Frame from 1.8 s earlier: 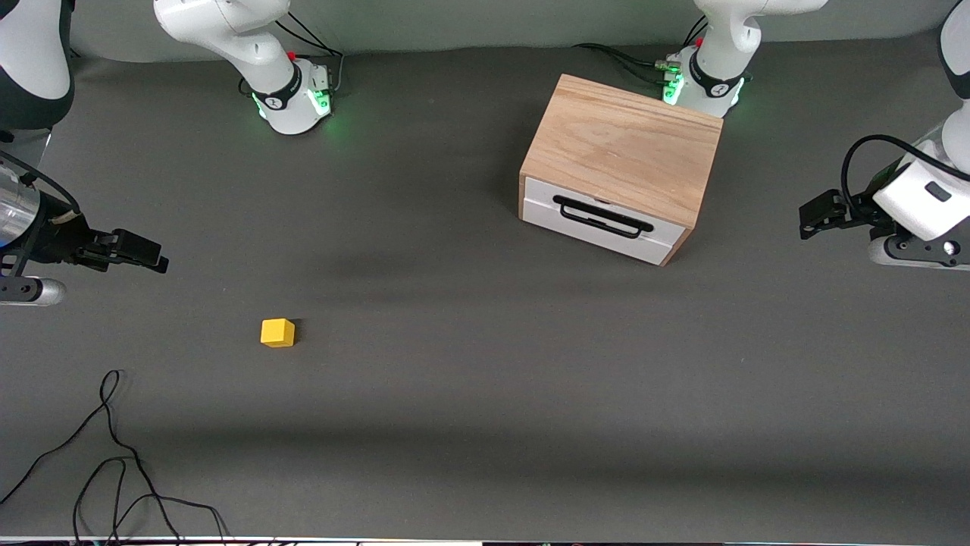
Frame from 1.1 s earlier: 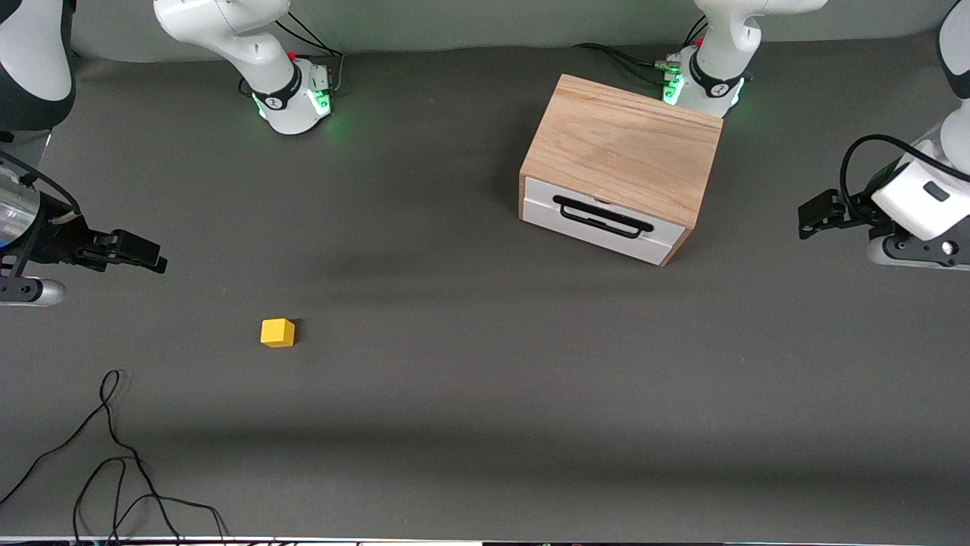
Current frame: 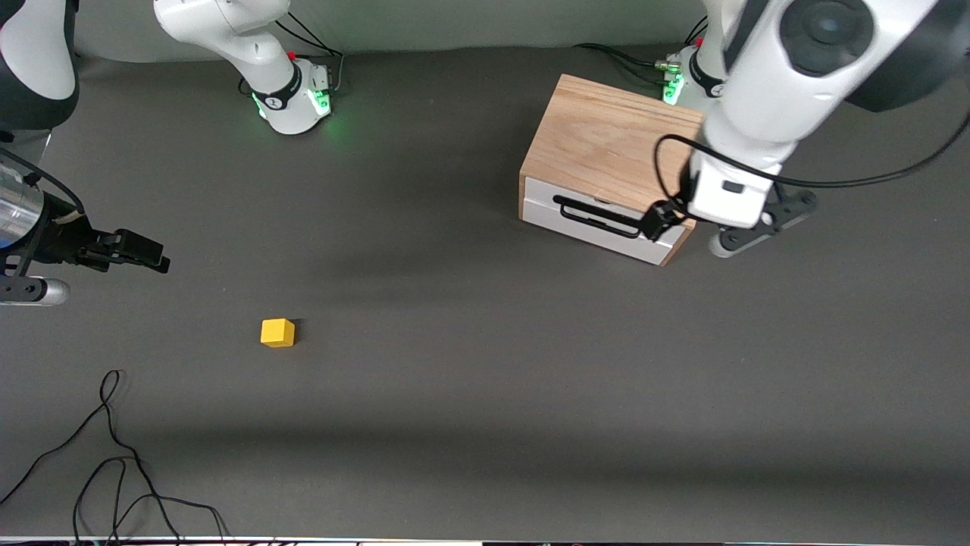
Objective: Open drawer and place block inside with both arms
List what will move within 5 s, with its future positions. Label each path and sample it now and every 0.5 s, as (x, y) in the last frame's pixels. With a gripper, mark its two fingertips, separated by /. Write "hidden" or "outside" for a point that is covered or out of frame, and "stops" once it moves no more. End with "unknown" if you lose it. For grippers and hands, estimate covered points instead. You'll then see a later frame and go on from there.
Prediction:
robot's left gripper: (654, 237)/(705, 211) (606, 225)/(643, 187) (597, 228)/(618, 181) (599, 216)/(619, 168) (589, 236)/(609, 191) (588, 247)/(605, 205) (586, 256)/(603, 214) (585, 260)/(602, 220) (585, 261)/(601, 221) (583, 264)/(599, 225) (579, 272)/(596, 233)
robot's right gripper: (111, 266)/(165, 267) (131, 282)/(185, 283) (163, 309)/(214, 310) (151, 313)/(203, 315) (150, 314)/(202, 316) (148, 316)/(200, 318) (150, 318)/(202, 320) (154, 320)/(206, 321) (162, 328)/(213, 330) (182, 333)/(230, 335) (173, 327)/(222, 329)

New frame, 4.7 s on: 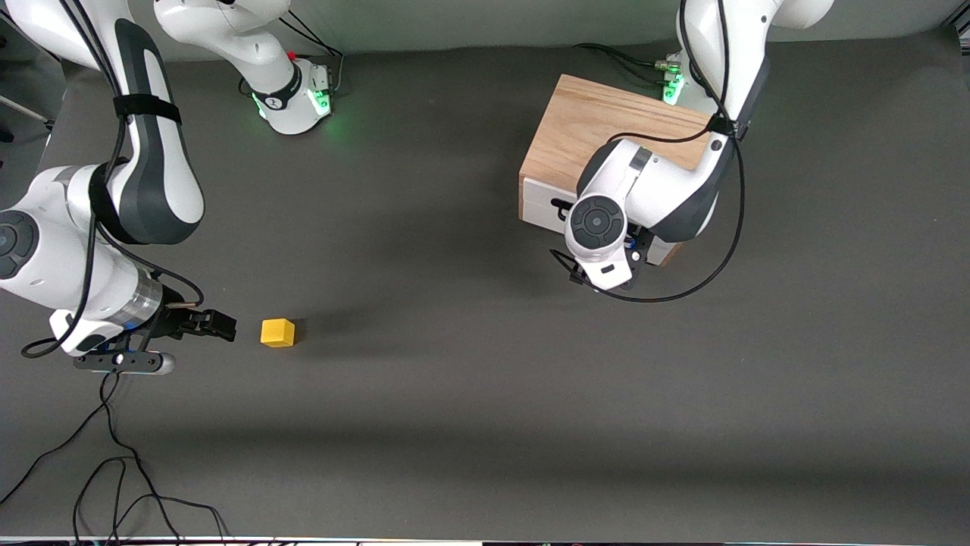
white-fronted wooden drawer: (611, 194) (607, 203) (603, 212) (600, 221) (599, 224) (599, 224) (599, 224) (599, 224) (597, 226) (594, 232) (593, 238)
robot's left gripper: (581, 267)/(597, 228) (576, 279)/(592, 240) (569, 293)/(586, 254) (561, 306)/(579, 267) (556, 316)/(574, 276) (558, 314)/(577, 274) (566, 311)/(585, 270) (569, 307)/(587, 267) (565, 312)/(583, 273) (560, 321)/(578, 282) (557, 328)/(576, 288)
robot's right gripper: (183, 334)/(231, 336) (166, 317)/(217, 318) (180, 319)/(231, 318) (179, 319)/(229, 319) (179, 321)/(229, 321) (179, 323)/(229, 324) (179, 323)/(229, 324) (178, 323)/(228, 324) (176, 328)/(225, 329) (183, 334)/(230, 334) (174, 331)/(221, 332)

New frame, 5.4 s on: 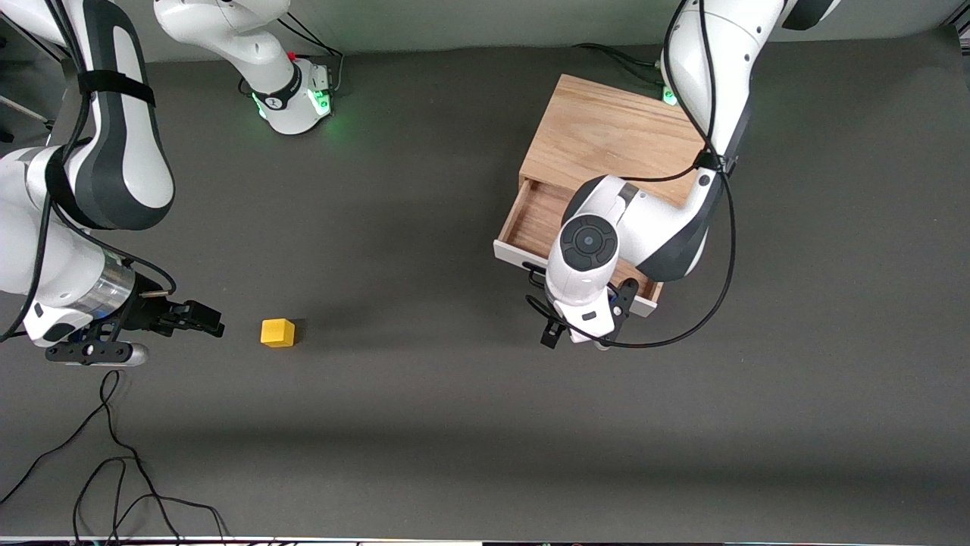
robot's left gripper: (552, 335)/(571, 296) (548, 348)/(568, 308) (624, 355)/(648, 310) (759, 315)/(797, 276) (822, 276)/(870, 249) (824, 237)/(884, 231) (822, 234)/(885, 234) (813, 232)/(878, 234) stops
robot's right gripper: (173, 331)/(220, 332) (173, 331)/(220, 332) (174, 331)/(220, 332) (177, 331)/(223, 331) (197, 341)/(242, 341) (228, 341)/(270, 341) (244, 336)/(283, 336) (249, 334)/(288, 335) (265, 339)/(291, 338) (267, 340)/(289, 340) (259, 337)/(283, 336)

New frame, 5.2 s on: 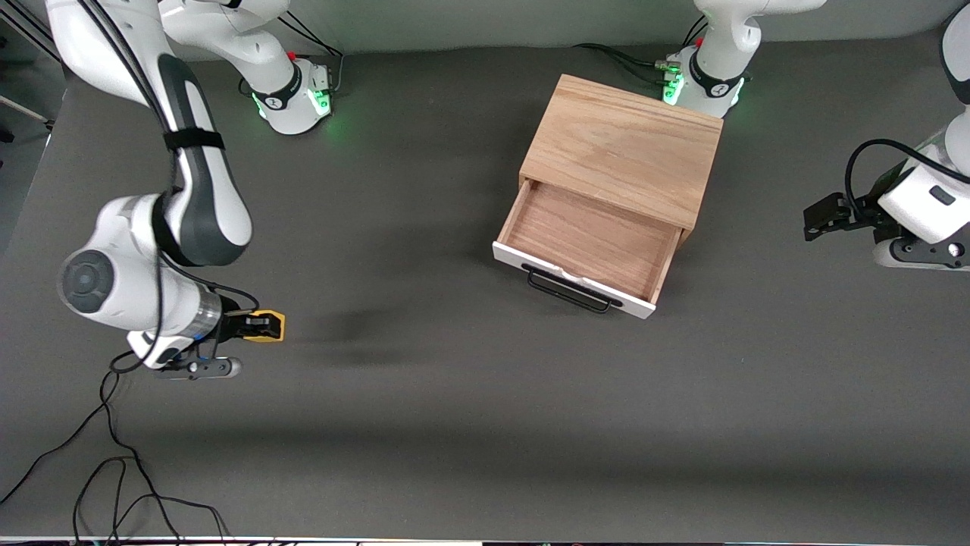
yellow block: (267, 326) (277, 301) (371, 259) (433, 244) (503, 234) (548, 236) (562, 243) (566, 249) stops
robot's right gripper: (252, 334)/(277, 333) (256, 310)/(285, 312) (358, 257)/(389, 263) (414, 246)/(443, 255) (484, 236)/(513, 246) (533, 233)/(560, 242) (547, 236)/(573, 244) (551, 245)/(576, 254) (557, 244)/(581, 252) (554, 247)/(578, 255) (547, 250)/(579, 260)

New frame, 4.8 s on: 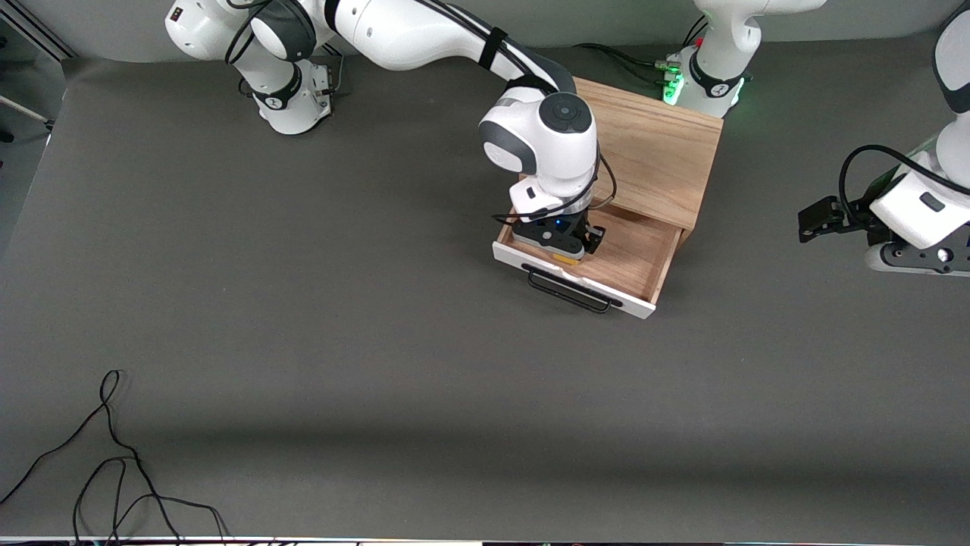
robot's right gripper: (553, 248)/(577, 256) (543, 245)/(585, 257) (545, 246)/(587, 258) (542, 233)/(587, 246) (487, 235)/(540, 247) (362, 278)/(417, 286) (226, 301)/(280, 307) (176, 294)/(227, 294) (162, 278)/(215, 274) (145, 263)/(200, 259) (138, 264)/(193, 260)

